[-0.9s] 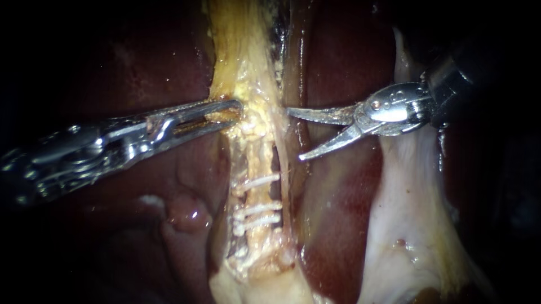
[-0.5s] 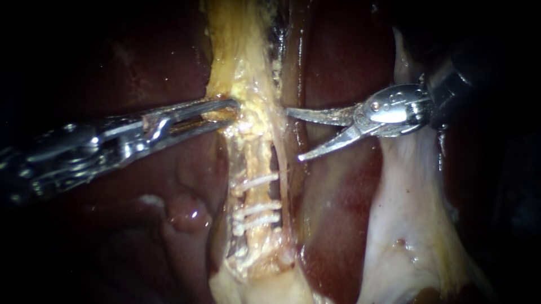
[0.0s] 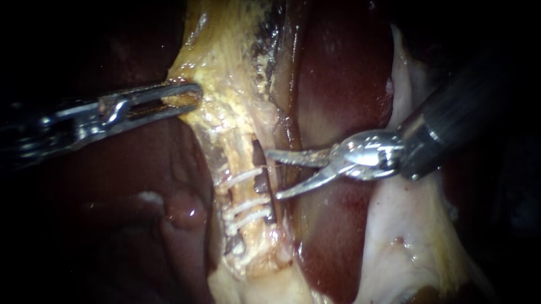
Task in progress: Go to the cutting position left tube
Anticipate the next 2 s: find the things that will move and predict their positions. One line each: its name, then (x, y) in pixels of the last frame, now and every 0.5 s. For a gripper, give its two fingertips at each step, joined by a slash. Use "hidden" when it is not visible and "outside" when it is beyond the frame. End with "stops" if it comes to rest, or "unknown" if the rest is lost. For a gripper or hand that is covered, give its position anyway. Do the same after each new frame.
left gripper: (201, 88)/(198, 104) (193, 89)/(190, 107) stops
right gripper: (266, 154)/(276, 197) (254, 174)/(266, 212) (242, 187)/(254, 222) (232, 189)/(238, 224) (221, 191)/(222, 225)

